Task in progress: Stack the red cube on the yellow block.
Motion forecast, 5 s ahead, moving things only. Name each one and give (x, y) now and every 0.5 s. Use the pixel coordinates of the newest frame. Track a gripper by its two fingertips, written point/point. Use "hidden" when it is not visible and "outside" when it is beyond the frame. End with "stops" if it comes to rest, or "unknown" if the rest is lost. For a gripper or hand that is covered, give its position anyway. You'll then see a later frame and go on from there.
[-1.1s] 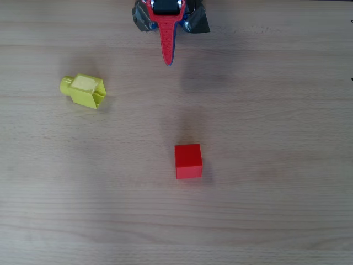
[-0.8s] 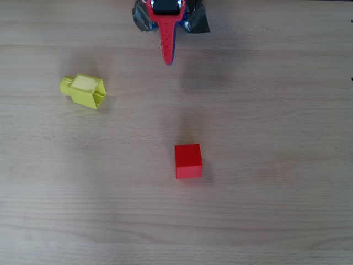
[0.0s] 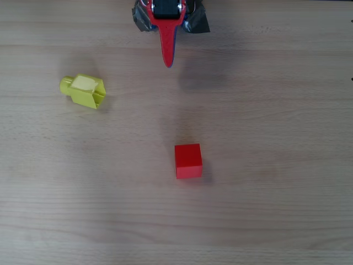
red cube: (189, 161) (189, 161) (189, 161) (189, 161) (189, 161) (189, 161) (187, 152) (185, 142) (185, 139) (159, 106) (127, 68)
gripper: (169, 67)/(169, 67) (175, 70)/(174, 74) (189, 70)/(187, 74) (199, 109)/(199, 118) (190, 97)/(185, 133) (189, 104)/(185, 154) (189, 120)/(185, 176) (191, 140)/(189, 161) (191, 141)/(190, 158) (170, 110)/(163, 124) (129, 69)/(115, 79)

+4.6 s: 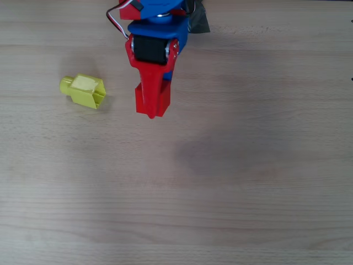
red cube: (153, 98) (120, 60) (94, 32) (94, 46) (87, 62) (84, 70) (85, 74) (86, 76) (86, 76) (85, 76) (83, 78)
gripper: (163, 103)/(154, 116) (125, 61)/(111, 70) (105, 41)/(88, 48) (107, 59)/(91, 67) (98, 69)/(81, 77) (94, 78)/(78, 86) (96, 81)/(79, 90) (99, 78)/(78, 90) (103, 74)/(79, 88) (95, 65)/(66, 79) (121, 35)/(107, 38)

